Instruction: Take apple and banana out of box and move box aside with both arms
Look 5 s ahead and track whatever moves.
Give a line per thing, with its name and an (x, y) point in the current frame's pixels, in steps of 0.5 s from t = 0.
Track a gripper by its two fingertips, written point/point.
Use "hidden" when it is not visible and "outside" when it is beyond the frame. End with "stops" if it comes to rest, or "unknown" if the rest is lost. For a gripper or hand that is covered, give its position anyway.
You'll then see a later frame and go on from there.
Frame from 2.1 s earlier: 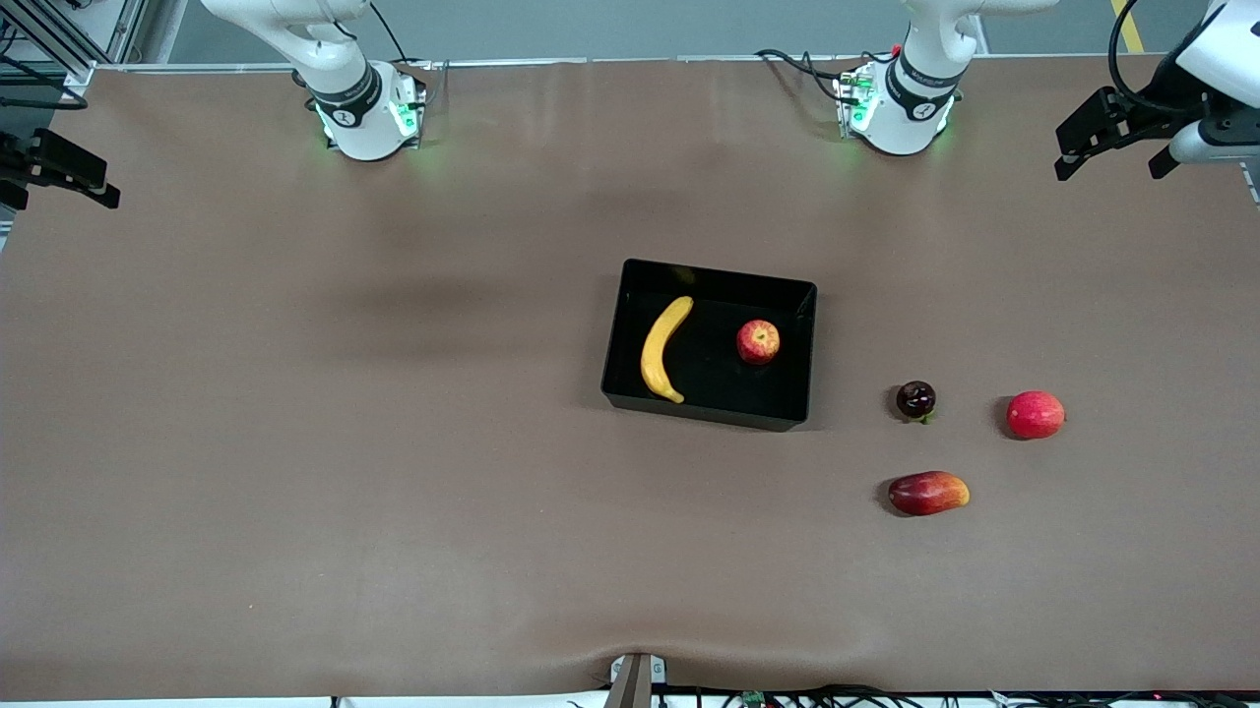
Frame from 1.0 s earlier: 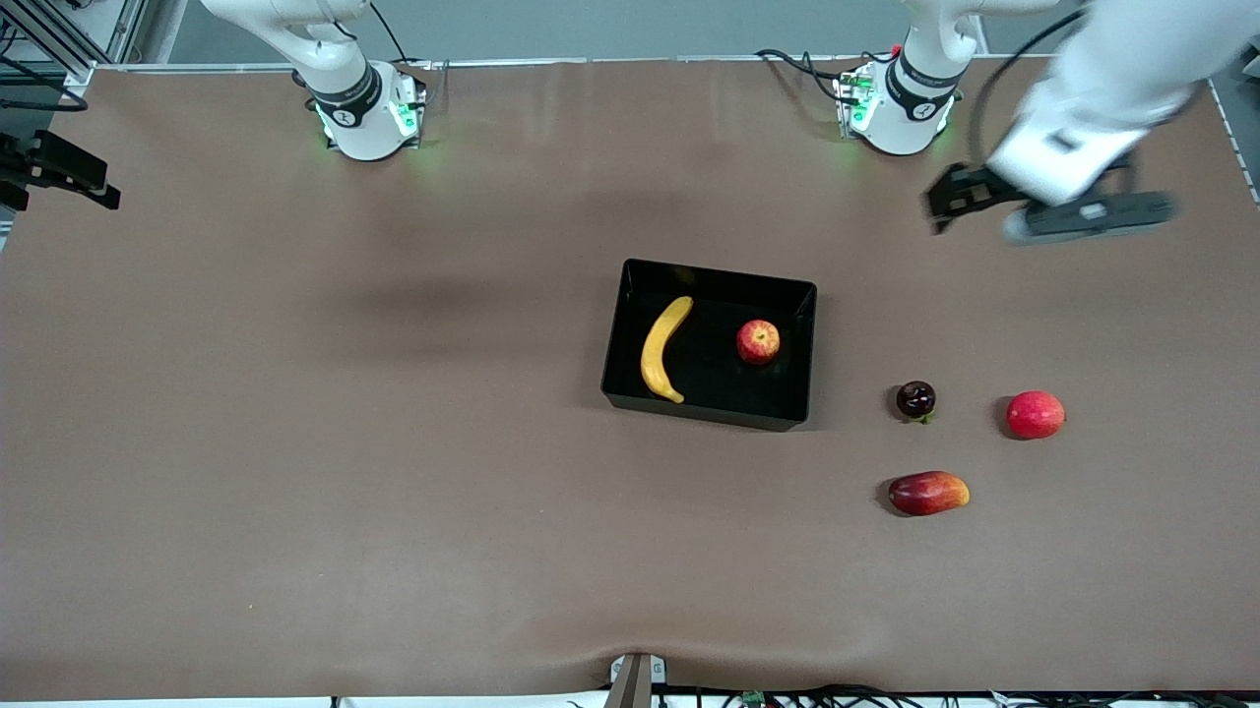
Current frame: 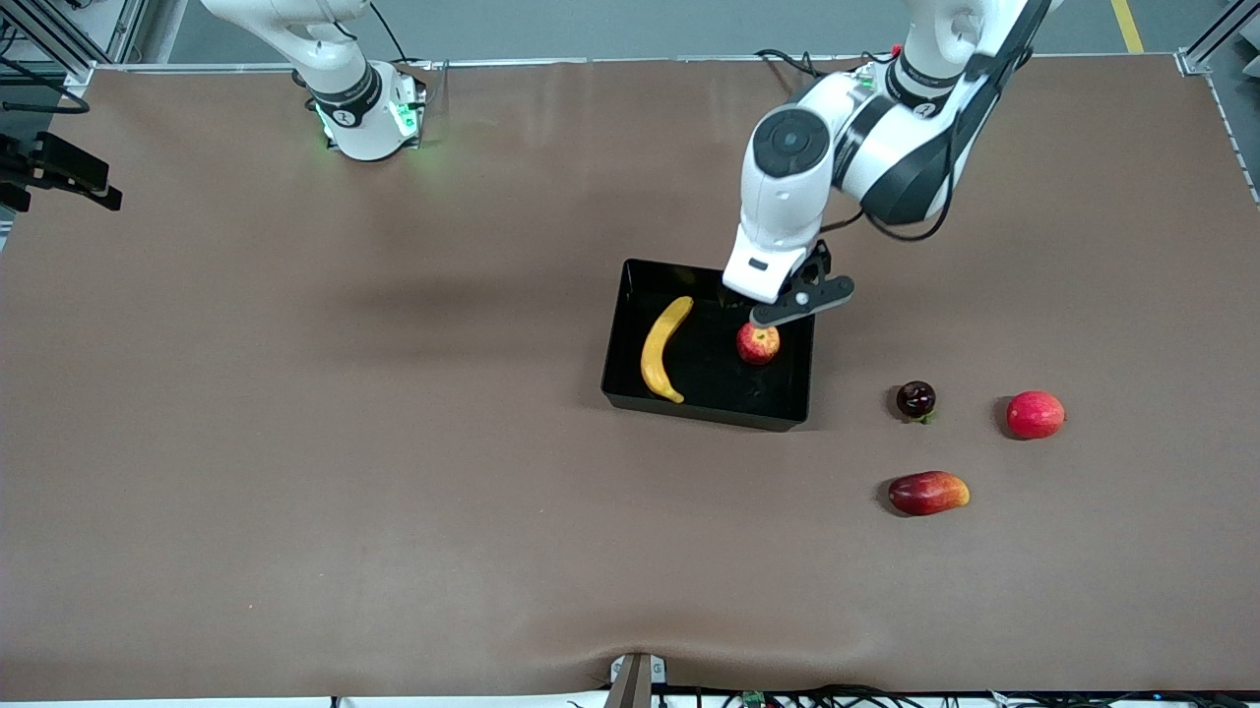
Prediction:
red-yellow apple: (758, 342) (758, 342) (758, 342) hidden hidden (833, 374) (919, 396) (981, 430) (1006, 457) (1018, 472) (1020, 478)
robot's left gripper: (741, 308)/(798, 288) (736, 342)/(786, 322) (736, 350)/(784, 329) (736, 357)/(774, 337) (728, 364)/(765, 347) (795, 374)/(838, 360) (924, 398)/(970, 390) (964, 437)/(1009, 434) (992, 462)/(1035, 465) (999, 475)/(1042, 479) (1002, 487)/(1059, 492)

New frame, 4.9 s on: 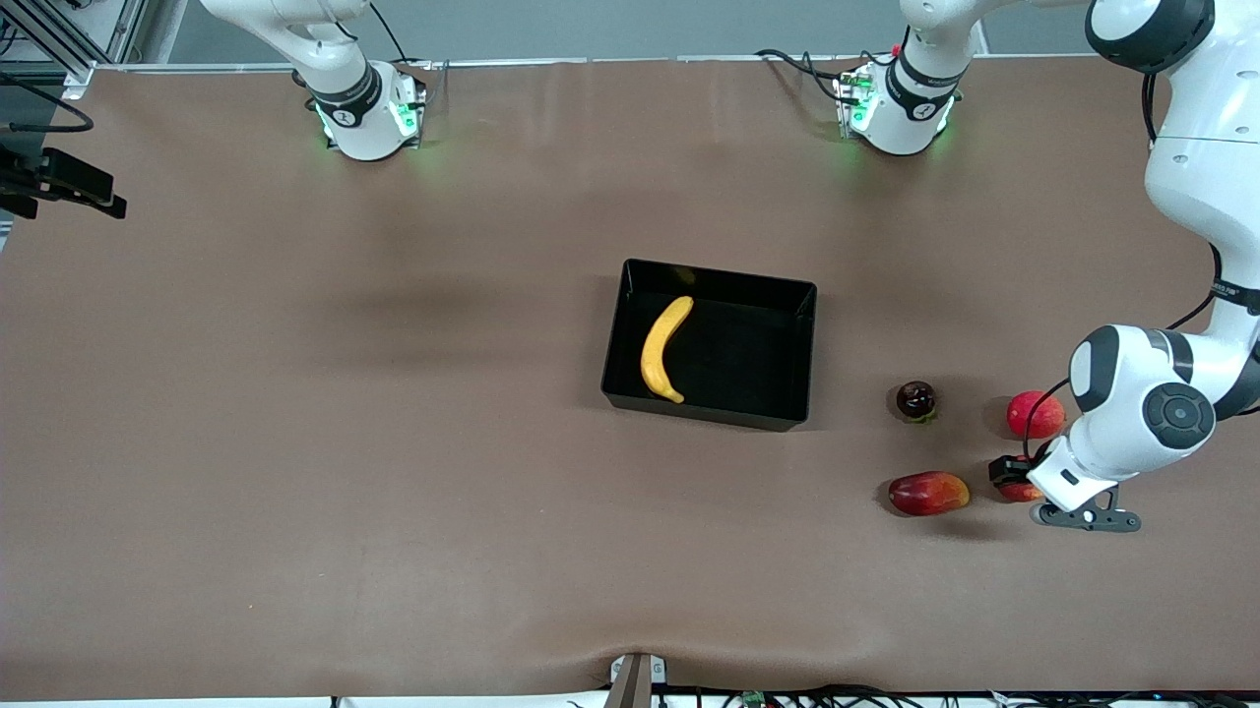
yellow banana: (664, 350) (664, 350) (664, 350) (664, 350) (664, 350) (664, 350) (664, 350) (665, 350) (676, 350) (690, 344) (786, 357)
robot's left gripper: (1000, 483)/(1048, 487) (1003, 483)/(1067, 489) (910, 426)/(975, 426) (786, 367)/(849, 364) (675, 307)/(736, 307) (659, 319)/(714, 325) (651, 326)/(702, 333) (649, 331)/(692, 335) (657, 336)/(676, 337) (655, 326)/(676, 326) (751, 328)/(775, 330)
robot's right gripper: (38, 211)/(121, 210) (44, 215)/(126, 215) (44, 218)/(126, 217) (43, 221)/(125, 220) (48, 226)/(129, 225) (49, 227)/(130, 226) (86, 251)/(162, 250) (143, 283)/(214, 278) (137, 278)/(209, 274) (132, 299)/(203, 290) (218, 314)/(275, 307)

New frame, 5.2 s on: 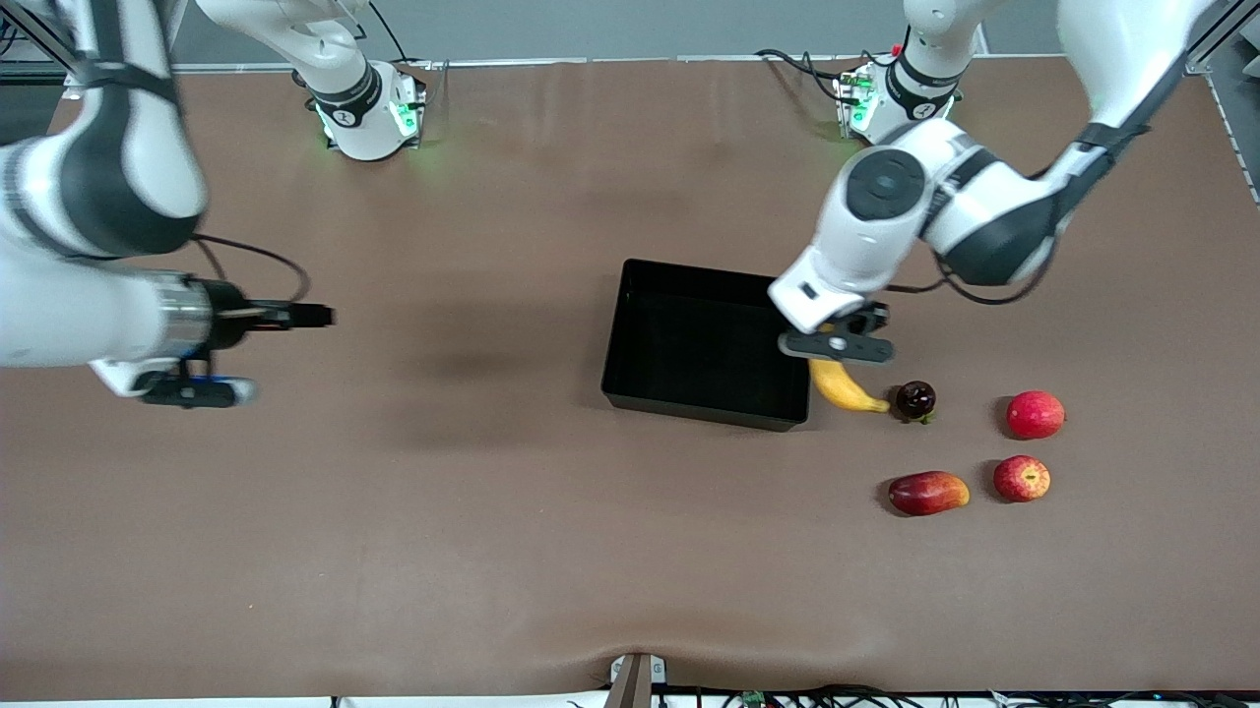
yellow banana: (841, 368) (926, 379) (946, 388) (953, 393) (959, 390) (966, 391) stops
black box: (709, 344) (709, 344) (709, 344) (709, 344) (709, 345) (677, 357) (598, 368) (481, 371) (362, 364) (299, 357) (278, 352)
robot's left gripper: (807, 334)/(832, 337) (904, 338)/(928, 344) (929, 351)/(951, 358) (939, 361)/(959, 371) (949, 365)/(968, 375) (955, 367)/(974, 377) (955, 367)/(984, 382) (934, 369)/(986, 390) (963, 363)/(1025, 378) (1009, 344)/(1082, 358) (1022, 339)/(1103, 353)
robot's right gripper: (271, 315)/(330, 316) (408, 330)/(468, 332) (514, 329)/(571, 332) (582, 323)/(634, 326) (611, 328)/(626, 330) (591, 340)/(594, 341) (489, 345)/(492, 346) (380, 360)/(384, 361) (254, 359)/(257, 358) (187, 360)/(190, 359) (186, 355)/(190, 355)

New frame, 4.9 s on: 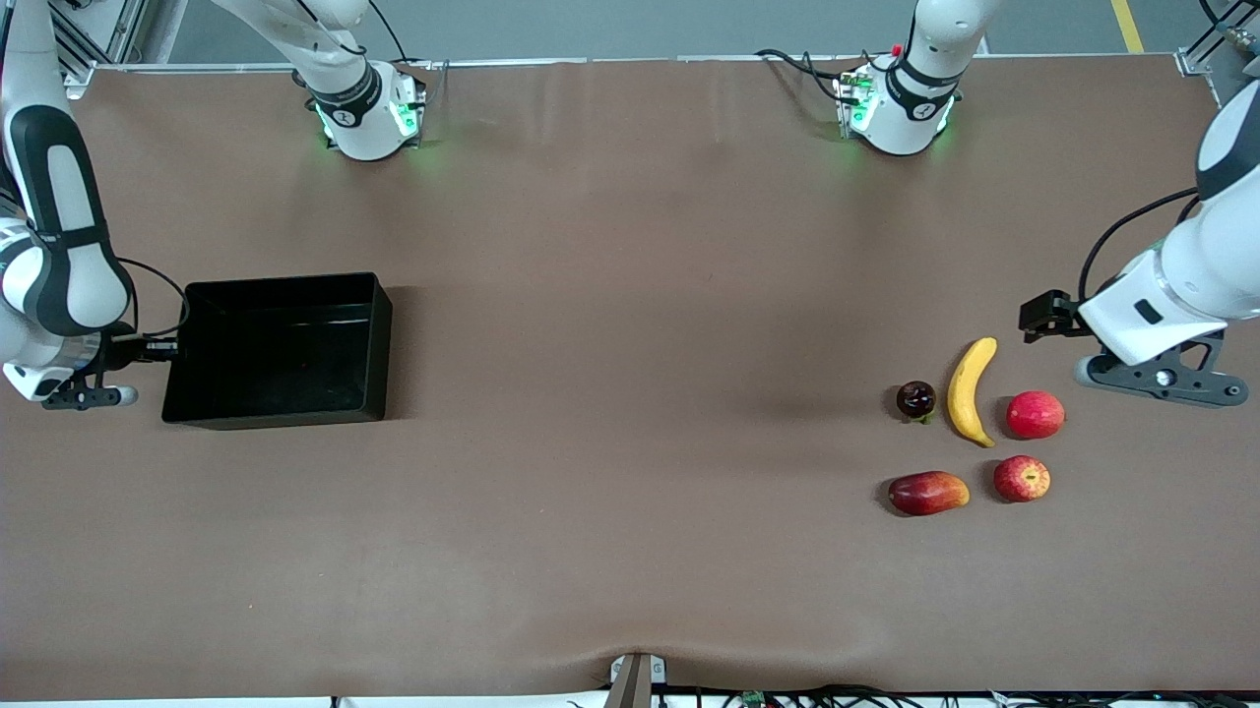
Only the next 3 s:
robot's left gripper: (1029, 337)/(1111, 350) (941, 347)/(1020, 360) (1031, 306)/(1117, 306) (1071, 247)/(1163, 246) (1069, 230)/(1158, 229) (1056, 226)/(1140, 225) (1040, 234)/(1122, 227)
robot's right gripper: (185, 355)/(188, 355) (172, 360)/(197, 357) (136, 393)/(190, 378) (86, 393)/(147, 373) (28, 333)/(96, 305) outside/(73, 233) (61, 227)/(137, 213)

